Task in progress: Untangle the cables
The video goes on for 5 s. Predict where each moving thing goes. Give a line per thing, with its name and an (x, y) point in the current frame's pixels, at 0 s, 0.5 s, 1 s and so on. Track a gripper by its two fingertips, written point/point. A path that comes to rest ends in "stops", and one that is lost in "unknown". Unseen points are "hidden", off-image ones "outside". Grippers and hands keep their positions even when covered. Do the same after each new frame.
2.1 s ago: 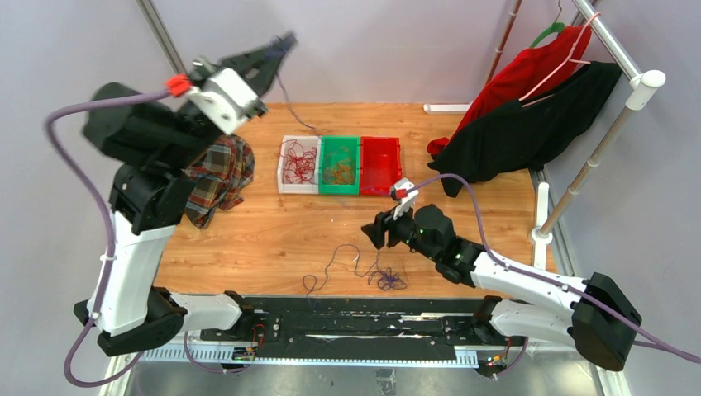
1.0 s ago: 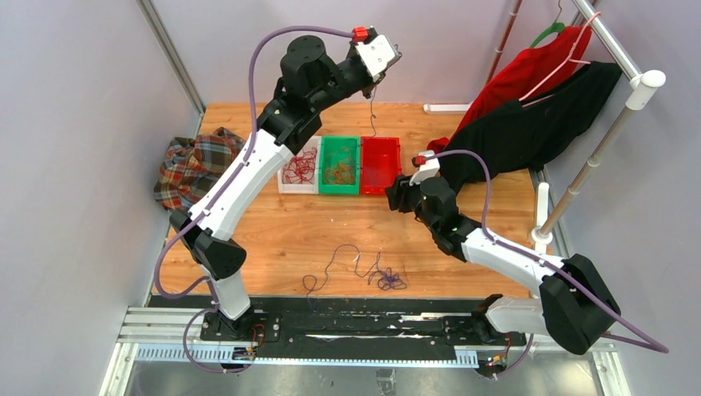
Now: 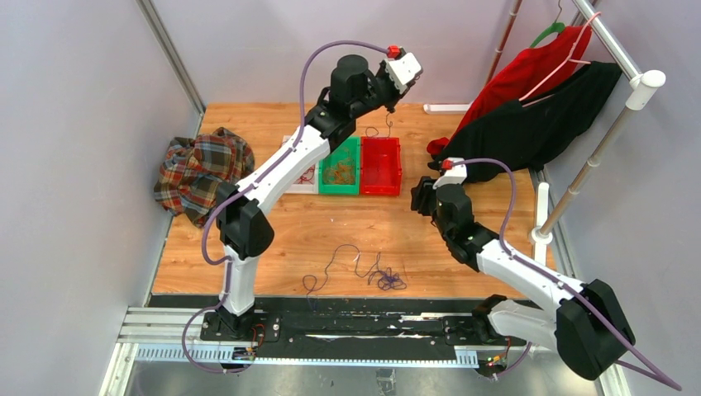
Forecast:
purple cable: (381, 129) (380, 149) (377, 171) stops
purple cable: (337, 268) (337, 268) (337, 268) (337, 268) (337, 268) (337, 268) (335, 265) (332, 259) (323, 250) stops
purple cable: (387, 279) (387, 279) (387, 279) (387, 279) (387, 279) (387, 279) (386, 279) (386, 280) (359, 242) (350, 235) (358, 230)
robot's left gripper: (416, 82)/(416, 82) (414, 103)/(414, 103) (400, 143)/(400, 143) (380, 157)/(384, 163) (376, 141)/(391, 159) (366, 195)/(372, 213) (382, 246)/(385, 263) (374, 259)/(375, 261) (358, 222)/(358, 222) (348, 228)/(348, 228) (356, 214)/(356, 214)
robot's right gripper: (413, 189)/(428, 189) (414, 191)/(428, 192) (415, 192)/(428, 193) (416, 192)/(430, 193) (418, 191)/(432, 192) (415, 197)/(432, 198) (421, 208)/(438, 210) (423, 212)/(439, 214) (400, 226)/(416, 224) (369, 240)/(383, 232) (351, 222)/(362, 216)

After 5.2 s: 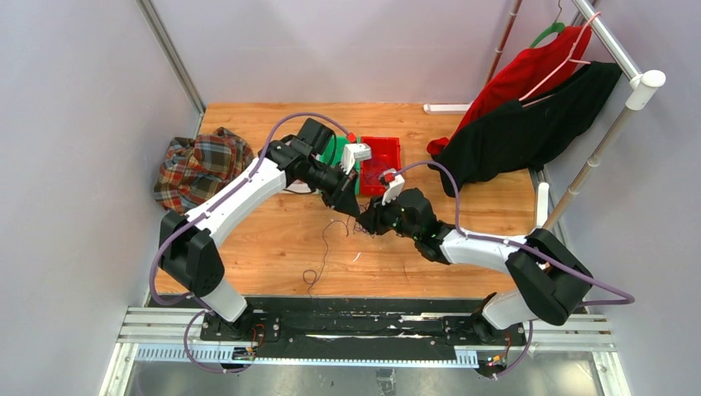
purple cable: (324, 251) (329, 241) (324, 234) (310, 202) (298, 154) (287, 80) (298, 64) (343, 91) (376, 102) (390, 107) (384, 114)
purple cable: (361, 228) (370, 215) (378, 212) (379, 224) (383, 232) stops
robot's left gripper: (359, 214)/(359, 214) (356, 185)/(356, 185) (341, 171)/(341, 171) (324, 136)/(324, 136) (271, 57)/(271, 57) outside outside (349, 36)/(349, 36) (390, 43)/(390, 43) (408, 44)/(408, 44) (398, 42)/(398, 42)
robot's right gripper: (356, 218)/(361, 216) (365, 215)/(366, 214) (377, 214)/(379, 213) (391, 227)/(392, 226) (396, 232)/(396, 232) (406, 231)/(406, 231) (402, 234)/(407, 233) (397, 224)/(418, 220) (406, 171)/(426, 172) (398, 159)/(405, 160) (394, 171)/(396, 171)

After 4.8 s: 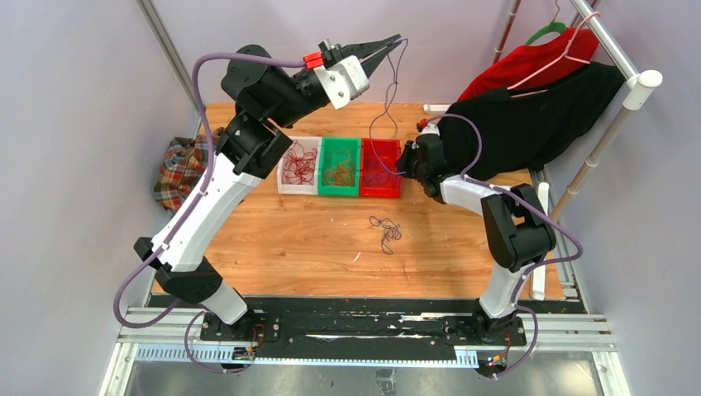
purple cable: (376, 173) (367, 190) (365, 198) (365, 198) (365, 198) (365, 198) (365, 198) (365, 198) (365, 198) hidden hidden
purple cable: (387, 112) (378, 118) (385, 124) (380, 146) (374, 176) (372, 184) (370, 188) (368, 180) (369, 181) (374, 181) (375, 186)
white bin with red cables: (299, 165) (286, 188) stops
green bin with orange cables: (340, 166) (329, 186) (325, 191) stops
red bin: (380, 168) (370, 184) (368, 193) stops
robot's left gripper: (401, 39)/(401, 39) (400, 53)/(400, 53) (402, 62)/(402, 62) (402, 82)/(402, 82) (390, 122)/(390, 122) (388, 131)/(388, 131) (381, 136)/(381, 136) (374, 144)/(374, 144) (370, 148)/(370, 148) (383, 179)/(383, 179) (383, 192)/(383, 192)
robot's right gripper: (396, 164)/(398, 165) (386, 179)/(389, 179) (384, 190)/(388, 190) (384, 193)/(398, 195) (395, 203)/(411, 206) (409, 210)/(421, 213) (411, 217)/(420, 219) (413, 218)/(419, 219) (415, 220)/(421, 221) (417, 223)/(423, 224) (420, 226)/(424, 227)

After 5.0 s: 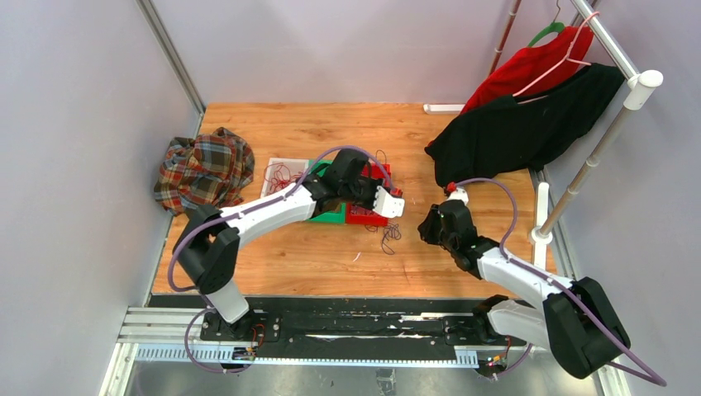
purple cable: (387, 234) (387, 234) (387, 234) (388, 234) (389, 234) (390, 234) (390, 234) (397, 224) (408, 203) (381, 178) (370, 195)
robot's left gripper: (383, 192)/(383, 192) (368, 199)/(368, 201) (368, 172)/(373, 197) (310, 135)/(331, 158) (261, 152)/(287, 172) (249, 175)/(272, 198) (245, 175)/(268, 198) (245, 181)/(268, 205) (242, 184)/(264, 209) (224, 169)/(253, 190) (211, 155)/(245, 172)
robot's right gripper: (420, 226)/(424, 227) (424, 221)/(427, 222) (423, 218)/(432, 220) (391, 239)/(405, 235) (397, 233)/(397, 233) (409, 216)/(415, 215) (391, 230)/(401, 227) (393, 230)/(394, 229) (409, 201)/(410, 201) (380, 178)/(381, 178) (363, 188)/(377, 182)

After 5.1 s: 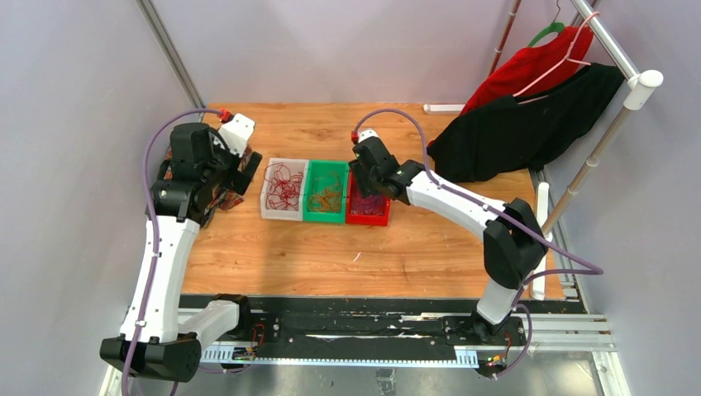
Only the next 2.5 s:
robot's left gripper: (212, 154)/(246, 172) (233, 178)/(265, 191) (251, 199)/(280, 208) (251, 205)/(279, 212) (247, 198)/(276, 202) (246, 189)/(275, 193)
robot's right gripper: (363, 187)/(377, 181) (398, 187)/(425, 180) (456, 202)/(485, 205) (477, 211)/(504, 218) (471, 204)/(498, 208) (468, 200)/(494, 203)

